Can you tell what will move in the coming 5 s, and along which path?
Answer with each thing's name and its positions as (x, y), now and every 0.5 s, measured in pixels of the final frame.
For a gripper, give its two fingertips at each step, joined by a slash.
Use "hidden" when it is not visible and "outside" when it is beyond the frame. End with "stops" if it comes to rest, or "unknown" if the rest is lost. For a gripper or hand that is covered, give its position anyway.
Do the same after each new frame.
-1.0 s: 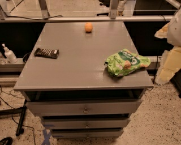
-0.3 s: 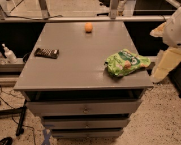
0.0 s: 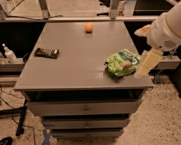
green chip bag: (126, 63) (126, 63) (126, 62) (128, 61) (128, 59) (123, 56) (117, 54) (113, 51) (111, 49) (107, 41) (105, 35)
robot gripper: (135, 33)/(137, 77) (118, 35)/(122, 74) (111, 39)/(118, 74) (110, 42)/(116, 73) (108, 47)/(114, 67) (105, 45)/(110, 62) (102, 43)/(107, 57) (99, 41)/(104, 53) (98, 39)/(105, 51) (96, 33)/(104, 44) (98, 29)/(106, 38)

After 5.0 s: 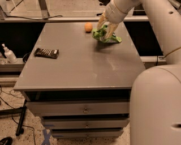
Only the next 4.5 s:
green chip bag: (105, 35) (106, 33) (106, 32) (106, 32) (105, 32) (103, 32) (100, 32) (98, 32) (96, 33) (96, 33)
orange: (89, 27) (89, 27) (89, 27) (89, 27) (89, 27) (89, 27) (88, 27) (84, 27) (80, 27) (81, 26)
robot gripper: (98, 29)/(106, 38) (98, 28)/(107, 37) (98, 29)/(107, 37) (98, 31)/(106, 38) (96, 32)/(105, 38) (94, 32)/(102, 38) (91, 31)/(99, 37) (88, 23)/(104, 39) (85, 16)/(109, 41) (90, 12)/(113, 39)

